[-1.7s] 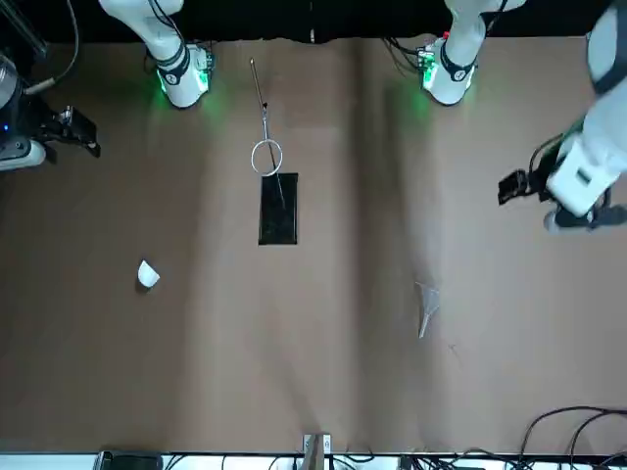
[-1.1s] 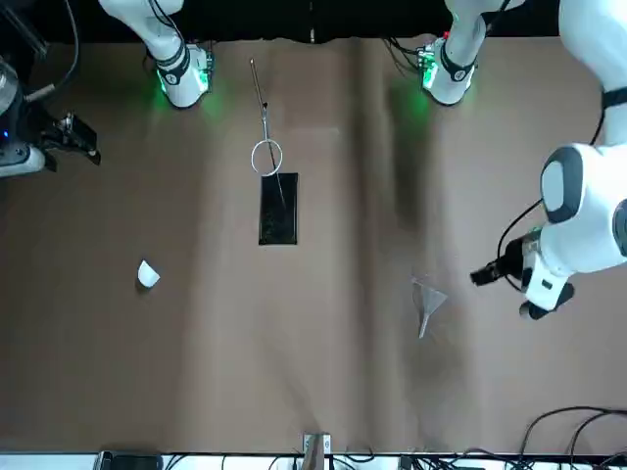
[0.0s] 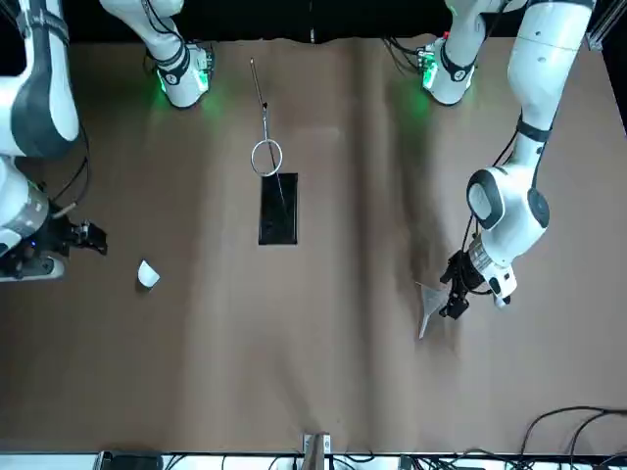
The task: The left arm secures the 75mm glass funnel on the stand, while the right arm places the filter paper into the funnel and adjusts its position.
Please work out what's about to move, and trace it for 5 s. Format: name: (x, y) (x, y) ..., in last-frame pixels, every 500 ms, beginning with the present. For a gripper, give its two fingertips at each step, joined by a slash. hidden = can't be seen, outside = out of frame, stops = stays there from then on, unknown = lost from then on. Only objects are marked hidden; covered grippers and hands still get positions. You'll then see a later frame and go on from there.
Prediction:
clear glass funnel: (430, 304) (429, 304) (427, 306) (427, 309) (431, 307) (431, 291) (419, 261) (404, 240) (402, 237) (400, 234) (401, 224)
white filter paper cone: (148, 274) (148, 274) (148, 274) (148, 274) (148, 274) (148, 274) (148, 275) (146, 276) (139, 270) (132, 265) (131, 244)
left gripper: (105, 255)/(106, 245) (123, 262)/(125, 251) (140, 266)/(141, 257) (147, 274)/(149, 263) (148, 280)/(151, 269) (149, 283)/(152, 271) (147, 282)/(150, 274) (142, 279)/(144, 275) (136, 271)/(138, 267) (130, 263)/(132, 259) (126, 242)/(127, 238)
right gripper: (442, 314)/(442, 280) (435, 313)/(436, 284) (435, 307)/(436, 297) (435, 306)/(436, 302) (438, 308)/(439, 304) (441, 292)/(442, 288) (432, 266)/(432, 262) (414, 247)/(414, 243) (412, 243)/(409, 239) (409, 240)/(405, 235) (405, 226)/(404, 221)

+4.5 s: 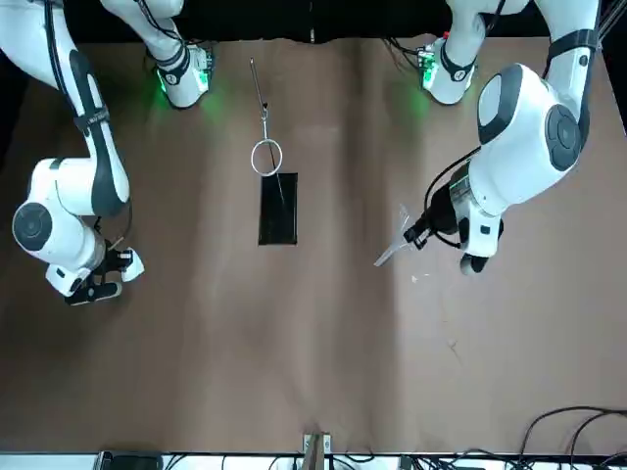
clear glass funnel: (400, 234) (401, 223) (405, 221) (408, 227) (404, 233) (380, 228) (340, 212) (308, 174) (280, 144) (264, 133) (261, 141)
white filter paper cone: (131, 264) (131, 242) (141, 226) (148, 220) (157, 208) (151, 195) (144, 195) (139, 190) stops
left gripper: (129, 262)/(131, 258) (126, 240)/(127, 236) (134, 229)/(134, 225) (143, 224)/(143, 220) (151, 211)/(151, 208) (146, 200)/(146, 196) (140, 200)/(140, 196) (135, 195)/(135, 191) stops
right gripper: (409, 240)/(405, 235) (405, 225)/(404, 220) (405, 219)/(404, 214) (409, 217)/(406, 213) (404, 215)/(401, 211) (384, 213)/(381, 209) (354, 202)/(350, 199) (319, 158)/(315, 154) (292, 129)/(289, 126) (277, 120)/(273, 117) (274, 130)/(270, 127)

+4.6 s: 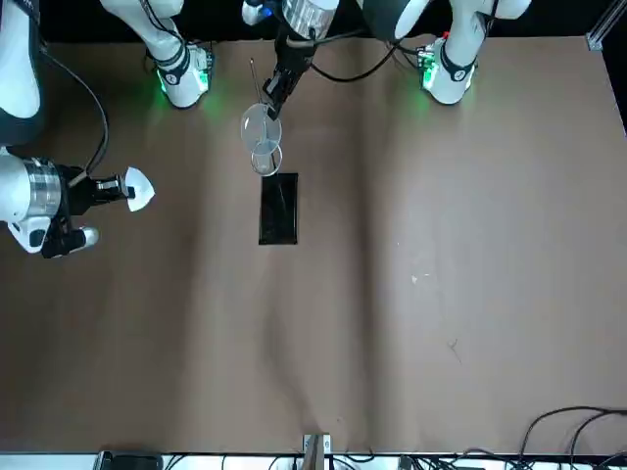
clear glass funnel: (261, 131) (262, 144) (262, 157) stops
white filter paper cone: (138, 190) (143, 188) (148, 185) (163, 176) (181, 165) (207, 152) (238, 142) (254, 144) (258, 149) (262, 152) (265, 154)
left gripper: (134, 195)/(134, 191) (139, 193)/(139, 189) (144, 191)/(143, 187) (159, 183)/(158, 179) (178, 172)/(177, 168) (203, 159)/(202, 155) (233, 151)/(232, 147) (250, 153)/(249, 149) (255, 158)/(254, 154) (260, 160)/(259, 156) (266, 161)/(264, 157)
right gripper: (274, 118)/(270, 116) (273, 133)/(269, 130) (272, 147)/(269, 145) (278, 146)/(266, 154) (283, 148)/(269, 160) (290, 159)/(286, 163) (376, 188)/(366, 192) (451, 197)/(442, 192) (456, 202)/(449, 194) (473, 199)/(468, 188) (498, 189)/(496, 177)

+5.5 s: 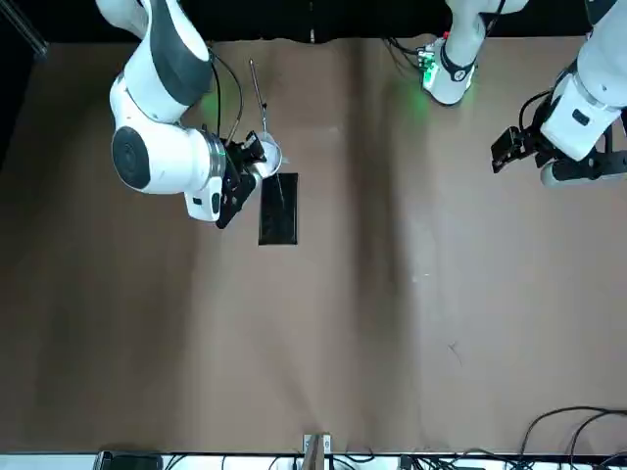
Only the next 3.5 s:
left gripper: (266, 162)/(263, 153) (264, 157)/(258, 144) (252, 154)/(246, 140) (186, 198)/(181, 191) (136, 211)/(132, 203) (121, 195)/(118, 186) (116, 189)/(114, 179) (116, 186)/(114, 177)

